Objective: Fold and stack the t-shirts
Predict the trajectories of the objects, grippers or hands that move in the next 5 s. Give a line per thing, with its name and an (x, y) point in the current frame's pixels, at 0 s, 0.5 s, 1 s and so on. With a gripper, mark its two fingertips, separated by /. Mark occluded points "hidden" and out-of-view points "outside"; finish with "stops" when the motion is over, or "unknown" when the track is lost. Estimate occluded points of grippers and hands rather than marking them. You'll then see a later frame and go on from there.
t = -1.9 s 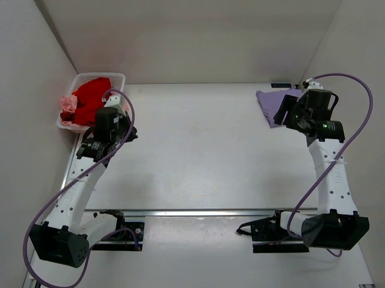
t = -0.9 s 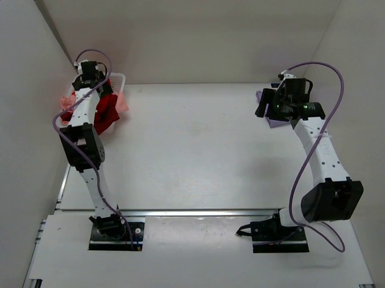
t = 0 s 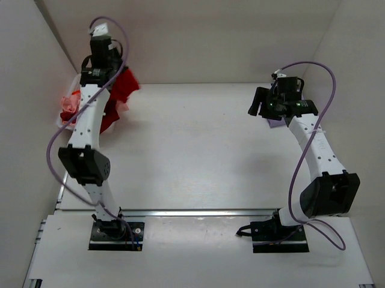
red t-shirt: (108, 90) (181, 89) (200, 139) (202, 150) (201, 149) (194, 138) (200, 131) (196, 122) (194, 126) (197, 126) (191, 97)
robot's left gripper: (121, 64)/(121, 64) (141, 54)/(141, 54) (159, 148)/(166, 146) (149, 143)/(159, 140) (151, 149)/(154, 148) (148, 124)/(148, 124) (133, 103)/(133, 103) (117, 94)/(117, 94) (104, 80)/(104, 80) (142, 87)/(142, 87) (125, 77)/(125, 77)
robot's right gripper: (249, 112)/(264, 115) (253, 116)/(268, 120) (253, 120)/(275, 126) (231, 142)/(247, 144) (219, 159)/(230, 158) (224, 137)/(226, 137) (253, 119)/(255, 119) (277, 114)/(278, 114) (287, 104)/(289, 104) (253, 96)/(255, 97) (275, 84)/(276, 84)

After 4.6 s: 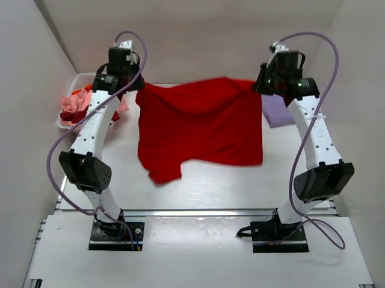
red t-shirt: (197, 126) (190, 93) (202, 127) (202, 128) (202, 128) (202, 128) (202, 128) (202, 128) (201, 128) (200, 126) (199, 124)
robot's left gripper: (141, 82)/(141, 82) (132, 94)/(132, 94) (138, 150)/(150, 146) (143, 135)/(152, 132) (151, 129)/(160, 127) (153, 130)/(157, 130) (156, 128)/(156, 128) (154, 121)/(154, 121) (150, 121)/(150, 121) (146, 119)/(146, 119) (146, 121)/(146, 121)
robot's right gripper: (254, 87)/(256, 87) (268, 98)/(269, 99) (258, 153)/(268, 157) (254, 154)/(264, 158) (253, 153)/(262, 157) (251, 153)/(261, 157) (252, 156)/(262, 160) (259, 152)/(269, 157) (260, 153)/(261, 153) (260, 127)/(263, 128) (256, 150)/(266, 153)

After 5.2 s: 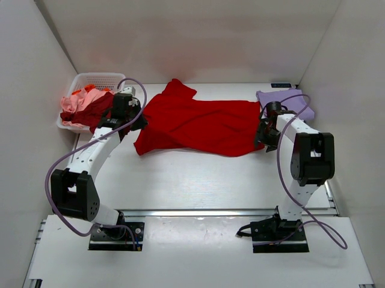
red t-shirt: (199, 124) (197, 121) (195, 111) (189, 119) (189, 132) (198, 81) (200, 107) (201, 135) (201, 141) (200, 138) (200, 136)
robot's left gripper: (146, 121)/(146, 121) (147, 121)/(147, 121) (134, 81)/(134, 81) (93, 44)/(93, 44) (141, 64)/(141, 64) (118, 50)/(118, 50) (143, 145)/(143, 145) (141, 155)/(141, 155) (140, 143)/(140, 143) (143, 128)/(143, 128) (144, 120)/(144, 120)
robot's right gripper: (257, 148)/(268, 151) (261, 147)/(262, 147) (272, 118)/(274, 118) (307, 87)/(308, 88) (264, 94)/(266, 95) (292, 74)/(293, 75) (262, 158)/(263, 159) (263, 180)/(264, 180) (267, 173)/(269, 174) (265, 164)/(266, 165) (263, 157)/(264, 158)

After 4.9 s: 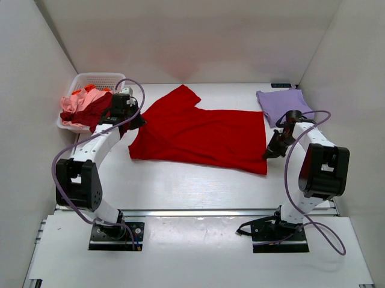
robot's left gripper: (144, 121)/(144, 121) (139, 114)/(148, 110) (141, 128)/(151, 124) (150, 134)/(158, 131) (153, 133)/(153, 133) (149, 128)/(153, 127) (152, 132)/(152, 132) (148, 125)/(148, 125) (144, 122)/(144, 122) (141, 122)/(150, 119) (150, 145)/(156, 144)
robot's right gripper: (264, 157)/(265, 158) (268, 142)/(272, 145) (261, 148)/(265, 150) (257, 156)/(262, 159) (259, 158)/(260, 158) (258, 152)/(265, 156) (260, 155)/(261, 155) (262, 153)/(263, 154) (264, 151)/(265, 152) (265, 138)/(270, 140) (254, 155)/(255, 155)

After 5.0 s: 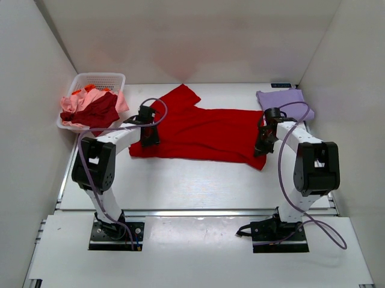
red t-shirt: (199, 132) (197, 135) (198, 150) (199, 160) (199, 160) (199, 160) (199, 160) (199, 160) (199, 160) (199, 159) (200, 166)
robot's left gripper: (150, 145)/(156, 144) (153, 153)/(157, 153) (149, 178)/(152, 178) (146, 165)/(150, 165) (157, 120)/(170, 120) (155, 114)/(168, 115) (166, 115)/(175, 116) (169, 119)/(169, 119) (166, 121)/(166, 121) (156, 119)/(156, 119) (147, 147)/(147, 147)
robot's right gripper: (254, 155)/(255, 155) (251, 161)/(252, 161) (256, 183)/(257, 183) (261, 175)/(263, 176) (254, 143)/(264, 146) (257, 142)/(267, 146) (258, 144)/(268, 149) (258, 130)/(271, 136) (259, 135)/(261, 135) (262, 131)/(263, 131) (265, 144)/(267, 144)

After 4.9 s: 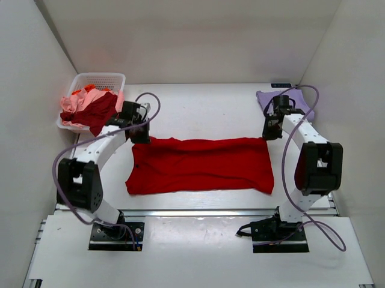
red t-shirt: (200, 166) (200, 169) (200, 170) (201, 170) (204, 164) (207, 149) (193, 149) (189, 149) stops
robot's left gripper: (150, 142)/(150, 142) (146, 152)/(146, 152) (140, 159)/(145, 159) (154, 167)/(156, 167) (167, 151)/(167, 151) (181, 118)/(181, 118) (182, 112)/(182, 112) (188, 102)/(195, 101) (175, 120)/(184, 122) (164, 186)/(177, 187) (175, 199)/(178, 199)
robot's right gripper: (265, 139)/(266, 139) (267, 154)/(268, 155) (269, 162)/(278, 165) (262, 146)/(264, 146) (255, 160)/(256, 161) (233, 177)/(234, 178) (203, 187)/(204, 187) (198, 183)/(199, 183) (216, 176)/(224, 176) (212, 188)/(222, 188) (215, 193)/(217, 193)

